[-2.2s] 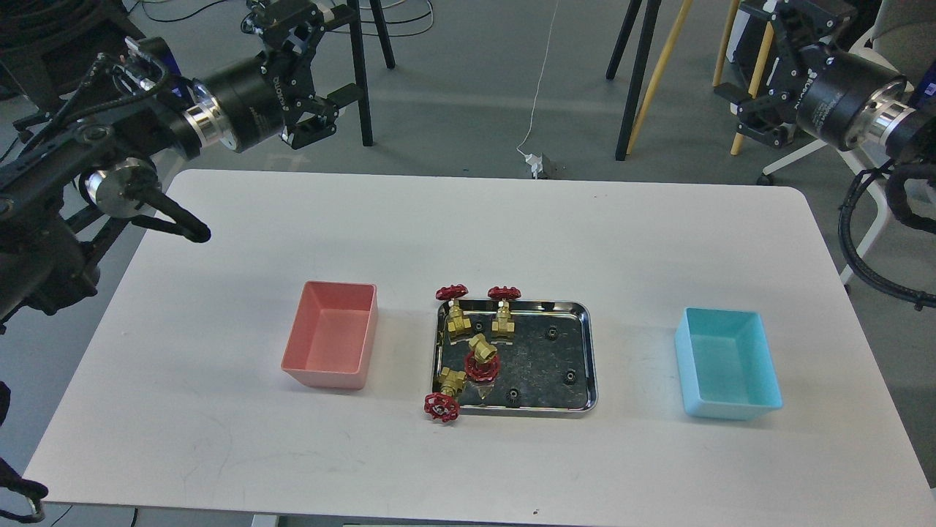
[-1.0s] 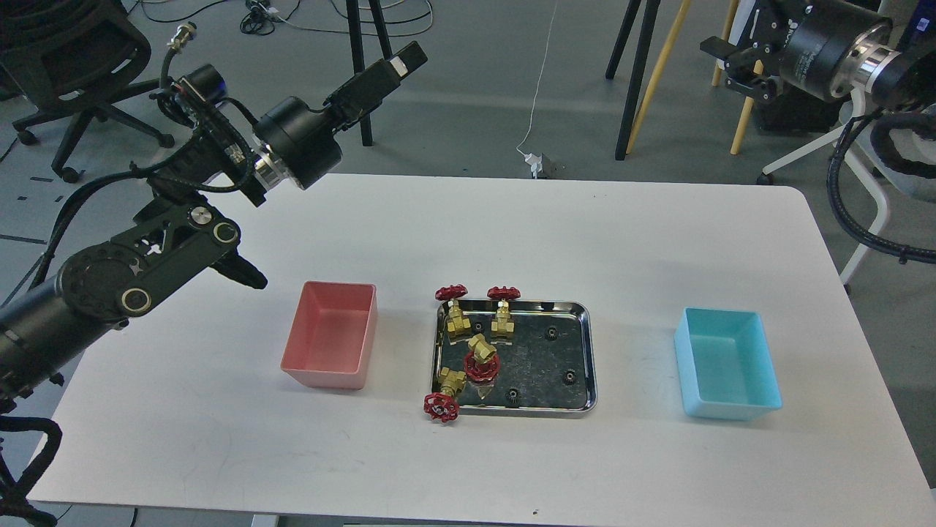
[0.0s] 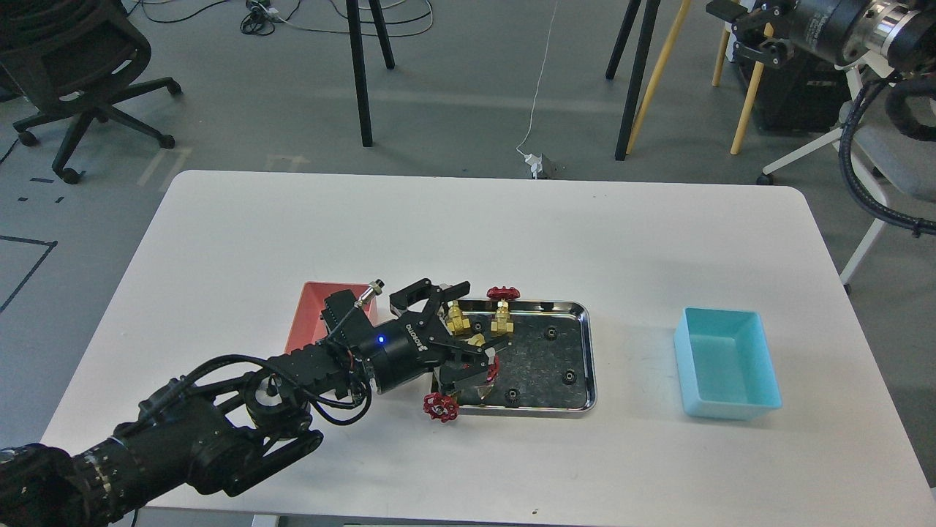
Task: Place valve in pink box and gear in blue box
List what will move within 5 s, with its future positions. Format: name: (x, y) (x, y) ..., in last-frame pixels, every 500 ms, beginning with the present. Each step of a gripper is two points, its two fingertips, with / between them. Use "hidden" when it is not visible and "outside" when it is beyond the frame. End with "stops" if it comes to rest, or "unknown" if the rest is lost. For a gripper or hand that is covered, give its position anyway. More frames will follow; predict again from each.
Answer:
brass valve with red handwheel: (481, 359) (481, 359) (481, 359) (481, 359) (460, 332) (394, 254) (336, 309) (352, 345) stops
pink box: (331, 335) (331, 335) (331, 335) (331, 335) (331, 335) (331, 335) (337, 335) (349, 334) stops
robot's left gripper: (497, 338)/(461, 292) (498, 357)/(460, 316) (507, 364)/(474, 327) (499, 357)/(477, 333) (489, 338)/(474, 323) (389, 241)/(371, 229) (317, 296)/(297, 285) (347, 320)/(325, 309) (309, 208)/(260, 203) outside outside
robot's right gripper: outside outside/(710, 4) outside/(709, 6) outside/(710, 5) outside/(708, 9) outside/(715, 10) outside/(711, 8) outside/(690, 12) outside/(651, 39) (546, 264)/(589, 250) (547, 386)/(575, 343)

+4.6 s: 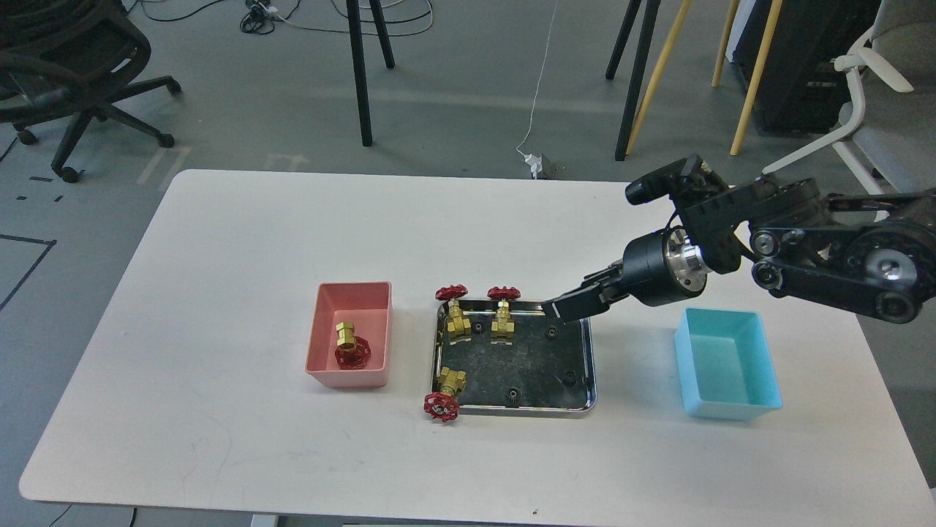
small black gear: (569, 376) hidden hidden hidden hidden hidden hidden (585, 291) (673, 329) (737, 361) (742, 369)
robot's right gripper: (543, 333)/(580, 303) (539, 389)/(565, 344) (546, 397)/(569, 352) (547, 396)/(568, 355) (556, 392)/(570, 361) (563, 385)/(571, 367) (566, 373)/(568, 367) (526, 297)/(528, 294) (676, 325)/(679, 323) (749, 370)/(760, 366) (704, 358)/(745, 345)

